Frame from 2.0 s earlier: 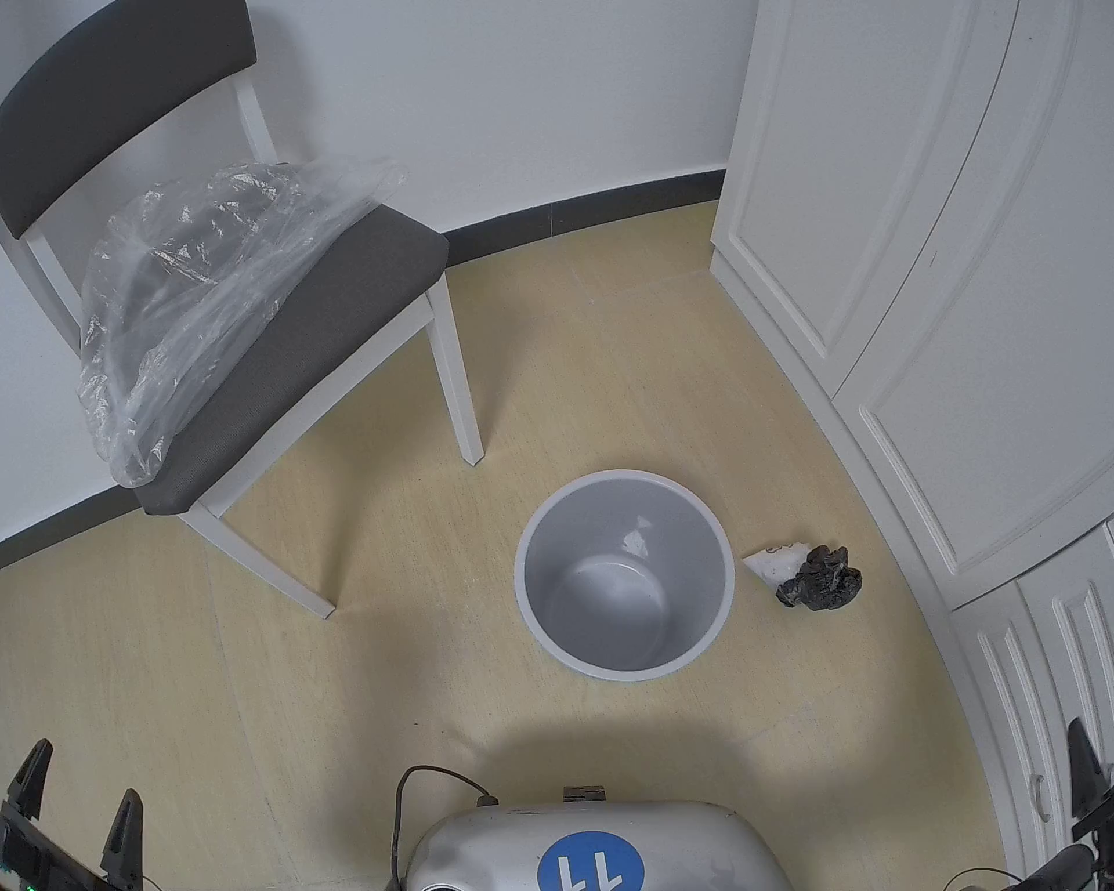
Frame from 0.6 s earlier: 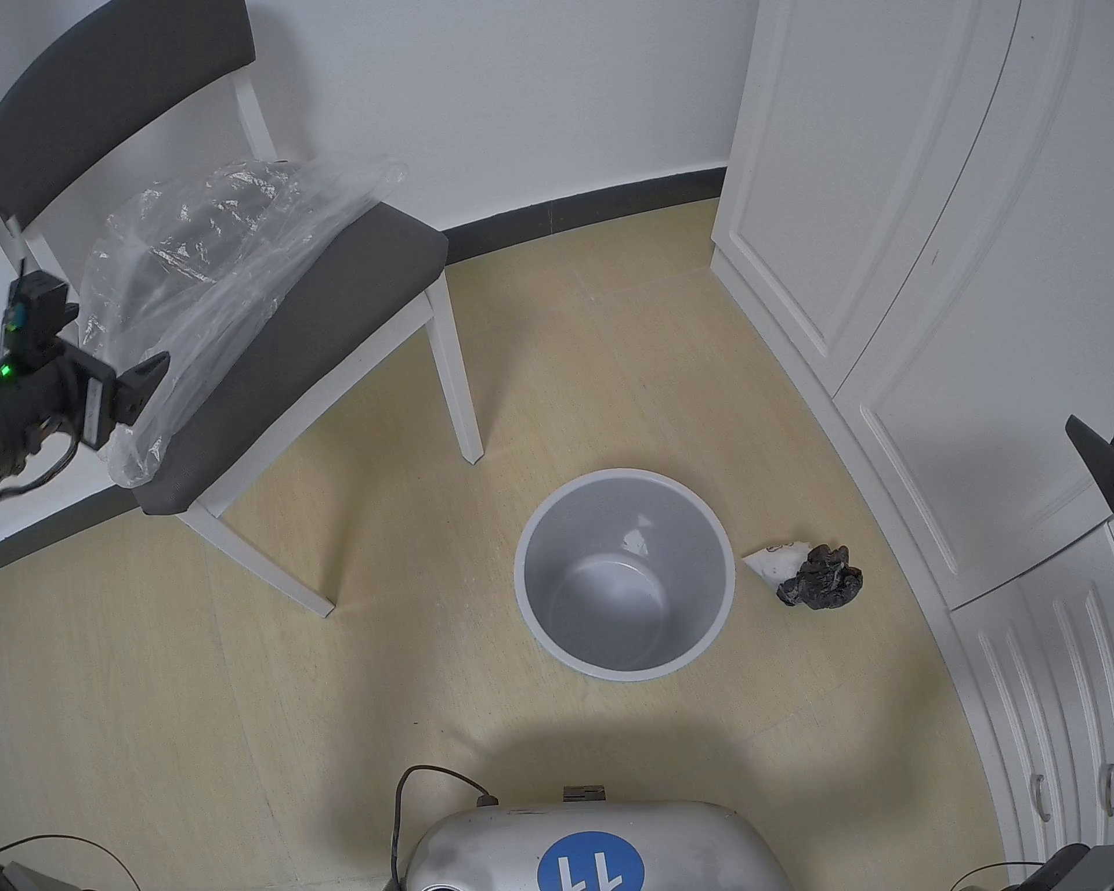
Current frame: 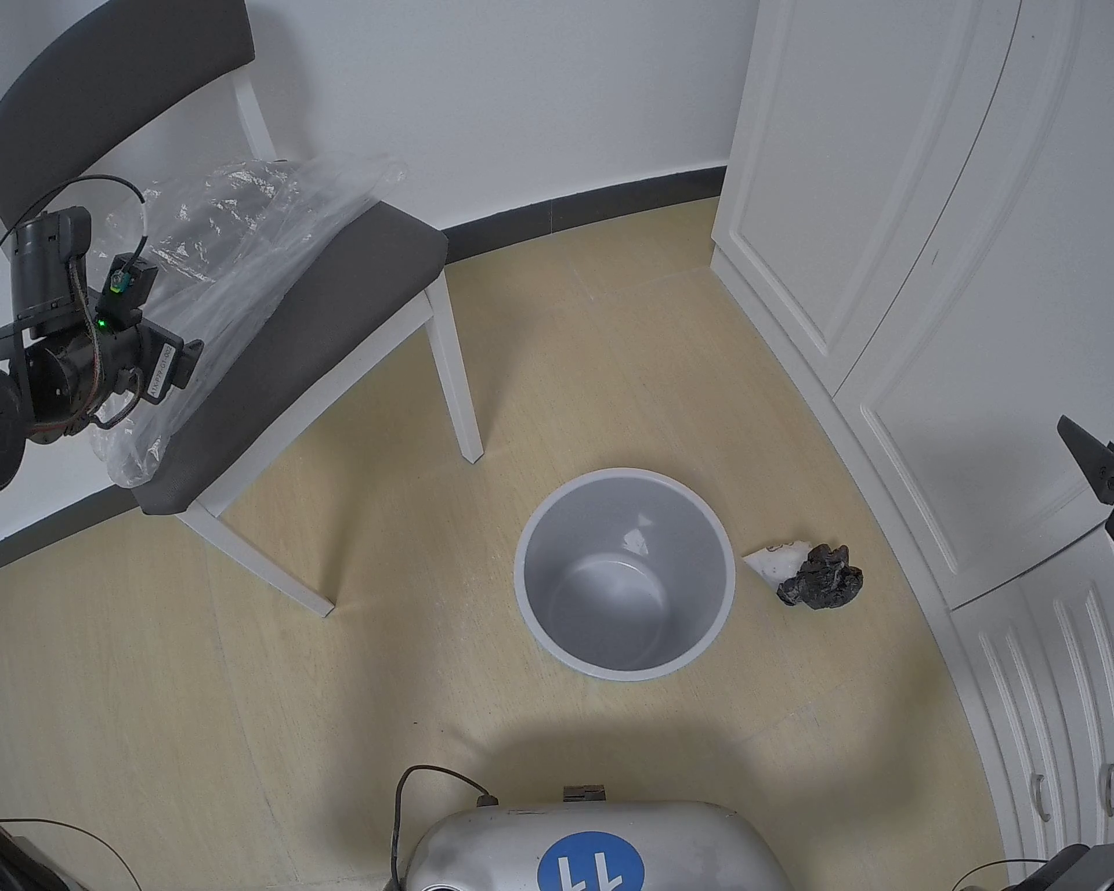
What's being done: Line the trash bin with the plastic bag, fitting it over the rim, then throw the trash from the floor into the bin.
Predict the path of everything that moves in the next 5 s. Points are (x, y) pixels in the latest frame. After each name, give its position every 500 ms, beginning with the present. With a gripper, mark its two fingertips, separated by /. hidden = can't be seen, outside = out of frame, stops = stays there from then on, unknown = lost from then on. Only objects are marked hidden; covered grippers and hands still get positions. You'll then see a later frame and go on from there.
clear plastic bag: (209, 292) (209, 292) (209, 292) (209, 292) (211, 291) (244, 288) (306, 291) (479, 252) (693, 226) (730, 259) (768, 291)
robot's left gripper: (117, 307)/(195, 349) (105, 323)/(179, 363) (129, 343)/(204, 388) (144, 341)/(181, 362) (163, 347)/(167, 349) (217, 259)/(222, 261) (348, 129)/(355, 132) outside outside outside outside
robot's right gripper: (1065, 423)/(1110, 448) (1061, 428)/(1107, 453) (1062, 428)/(1108, 454) (1063, 428)/(1109, 454) (1064, 428)/(1110, 454) (1040, 413)/(1088, 446) (975, 434)/(1019, 465) (950, 442)/(990, 479) (949, 429)/(974, 481) (969, 381)/(977, 451) (965, 435)/(965, 454)

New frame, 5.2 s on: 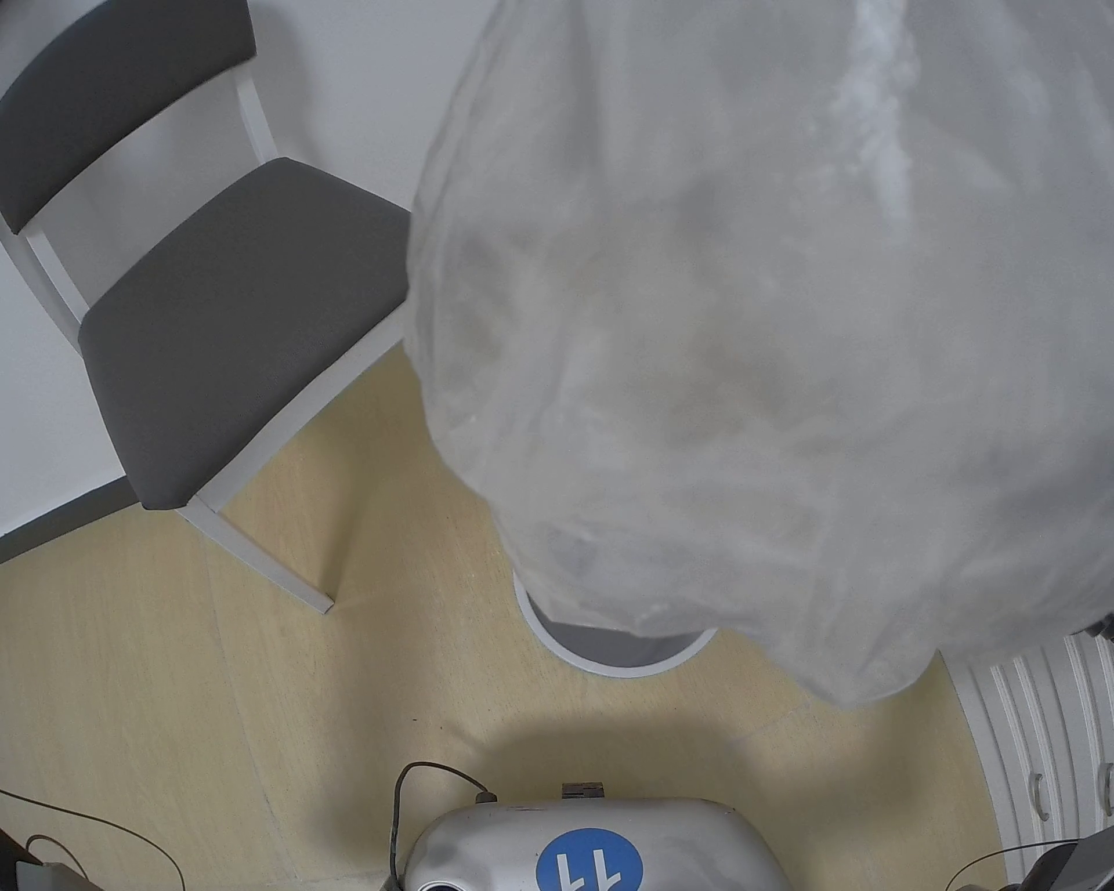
clear plastic bag: (783, 305) (734, 393) (703, 431) (662, 519) (595, 616) (598, 619) (600, 622) (605, 626) (591, 597) (566, 610) (581, 600)
robot's left gripper: outside (744, 73)/(760, 80) (569, 161)/(579, 166) (383, 442)/(390, 446) (256, 588)/(262, 591) (250, 560)/(254, 560) (251, 565)/(256, 566) (248, 584)/(253, 586) (194, 559)/(198, 561) (162, 552)/(167, 553) (173, 561)/(177, 563)
robot's right gripper: (959, 451)/(959, 454) (906, 482)/(907, 485) (886, 502)/(888, 504) (897, 538)/(900, 538) (897, 567)/(901, 566) (895, 572)/(899, 571) (910, 608)/(913, 607) (935, 600)/(938, 599) (921, 548)/(925, 548) (917, 561)/(921, 560) (940, 557)/(944, 556)

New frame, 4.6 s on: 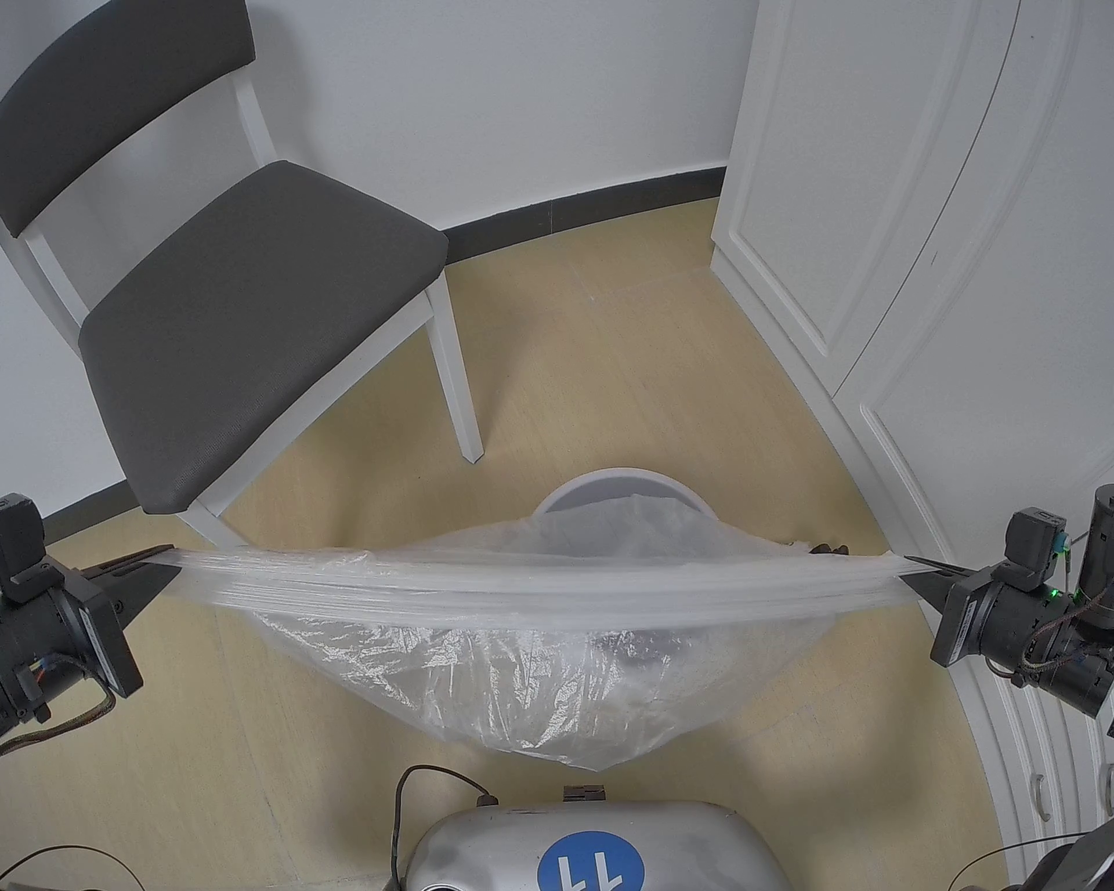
clear plastic bag: (560, 618) (587, 595) (619, 584) (647, 588) (653, 578) (641, 568) (635, 565) (638, 561) (643, 558) (650, 560) (642, 563)
robot's left gripper: (160, 551)/(165, 552) (176, 564)/(181, 565) (273, 540)/(278, 543) (498, 553)/(503, 556) (591, 505)/(597, 507) (601, 496)/(605, 496) (598, 440)/(603, 440) (593, 426)/(597, 426) (566, 435)/(570, 435) (590, 427)/(594, 427) (613, 440)/(616, 441)
robot's right gripper: (919, 561)/(923, 561) (942, 556)/(946, 554) (926, 541)/(929, 539) (860, 530)/(863, 529) (804, 503)/(807, 503) (762, 527)/(765, 528) (769, 528)/(772, 529) (781, 513)/(783, 515) (797, 499)/(799, 501) (793, 508)/(795, 509) (779, 535)/(782, 537)

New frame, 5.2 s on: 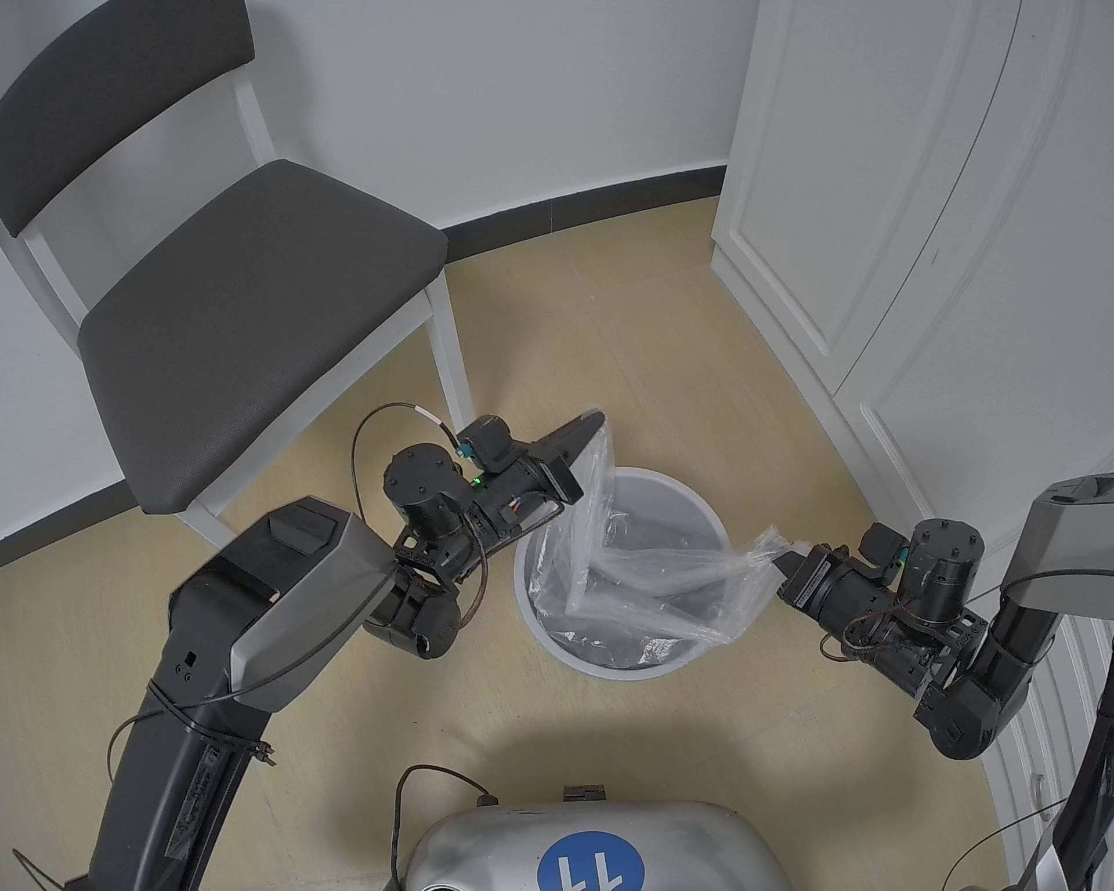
clear plastic bag: (634, 564) (639, 559) (649, 531) (645, 541) (639, 563) (638, 568) (635, 568) (635, 569) (634, 580) (641, 585) (647, 613)
robot's left gripper: (595, 419)/(598, 419) (571, 419)/(574, 419) (560, 373)/(563, 373) (574, 406)/(577, 407) (568, 455)/(571, 456) (502, 493)/(505, 493) (438, 516)/(442, 517) (414, 540)/(417, 541) (404, 580)/(408, 582) (400, 643)/(403, 645) (394, 691)/(397, 693)
robot's right gripper: (767, 548)/(770, 550) (776, 525)/(778, 526) (810, 484)/(812, 486) (801, 517)/(803, 519) (773, 557)/(775, 559) (774, 566)/(777, 566) (843, 569)/(846, 568) (854, 600)/(858, 599) (842, 591)/(846, 590) (844, 586)/(847, 585) (880, 629)/(883, 627)

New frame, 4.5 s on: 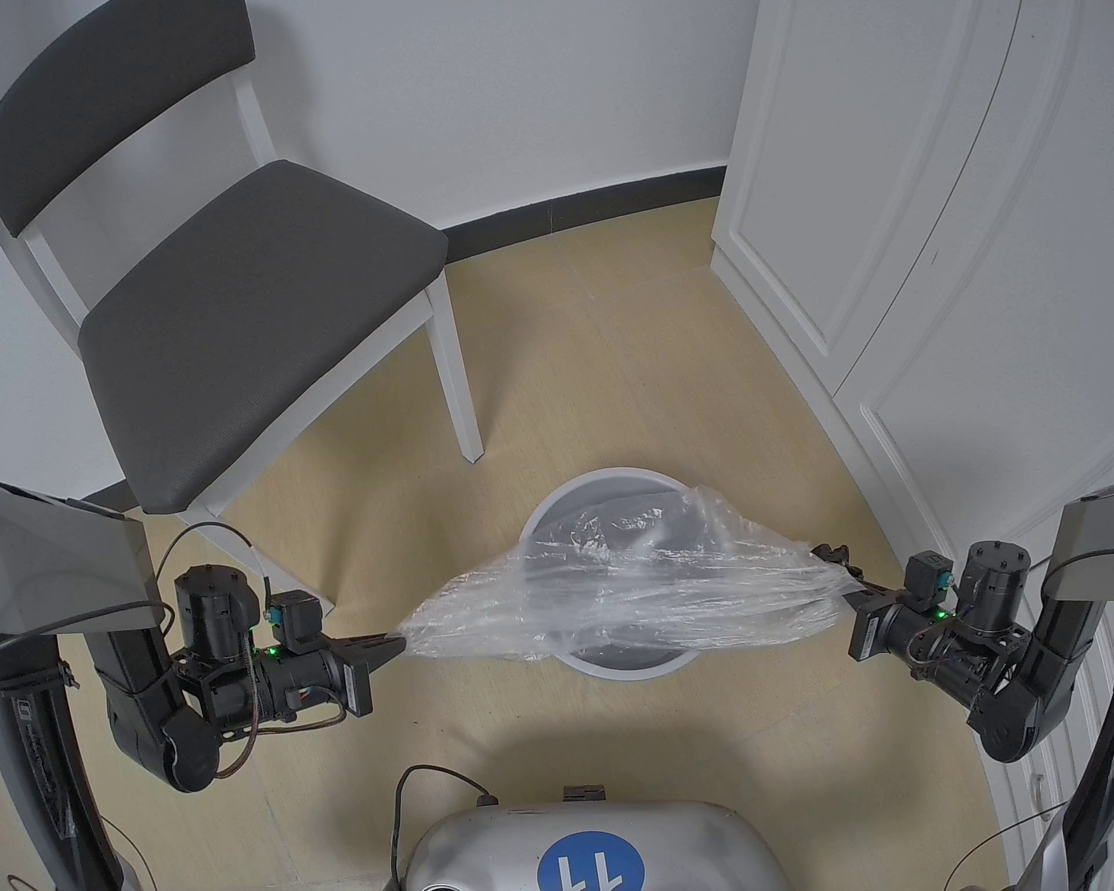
clear plastic bag: (641, 585) (647, 613) (653, 640) (656, 609) (634, 599) (624, 614) stops
robot's left gripper: (400, 643)/(403, 645) (394, 691)/(397, 693) (402, 714)/(406, 716) (411, 653)/(415, 655) (399, 600)/(403, 601) (397, 603)/(401, 604) (386, 626)/(390, 627) (385, 622)/(388, 623) (376, 608)/(379, 609) (382, 603)/(385, 604) (377, 589)/(405, 598)
robot's right gripper: (844, 586)/(847, 585) (880, 629)/(883, 627) (870, 660)/(873, 658) (854, 649)/(857, 648) (803, 607)/(806, 607) (771, 615)/(826, 610) (791, 643)/(853, 620) (842, 673)/(877, 659) (863, 677)/(891, 669) (844, 628)/(892, 616) (737, 565)/(811, 547)

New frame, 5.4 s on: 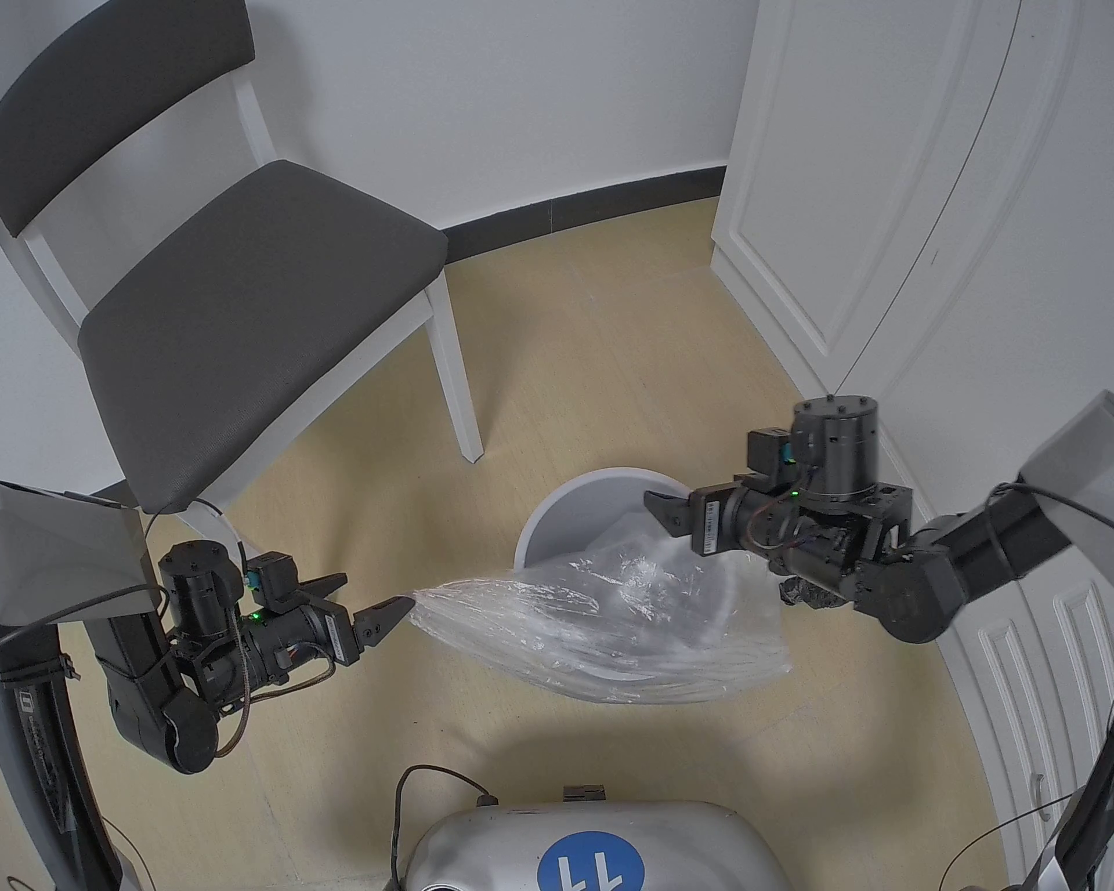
clear plastic bag: (623, 616) (623, 616) (623, 616) (623, 616) (623, 616) (623, 616) (622, 615) (619, 605) (613, 568) (611, 548) (614, 550)
robot's left gripper: (346, 583)/(411, 600) (325, 589)/(390, 604) (345, 587)/(410, 604) (353, 590)/(419, 609) (345, 598)/(411, 616) (341, 608)/(407, 627) (339, 606)/(405, 625) (332, 603)/(398, 621) (331, 597)/(397, 615) (334, 576)/(401, 595) (351, 579)/(420, 603)
robot's right gripper: (651, 498)/(735, 482) (575, 563)/(657, 542) (556, 526)/(632, 521) (571, 497)/(653, 486) (638, 632)/(708, 548) (676, 728)/(724, 635) (652, 679)/(696, 601) (670, 569)/(673, 565) (657, 443)/(662, 440) (673, 398)/(677, 397) (654, 412)/(729, 384)

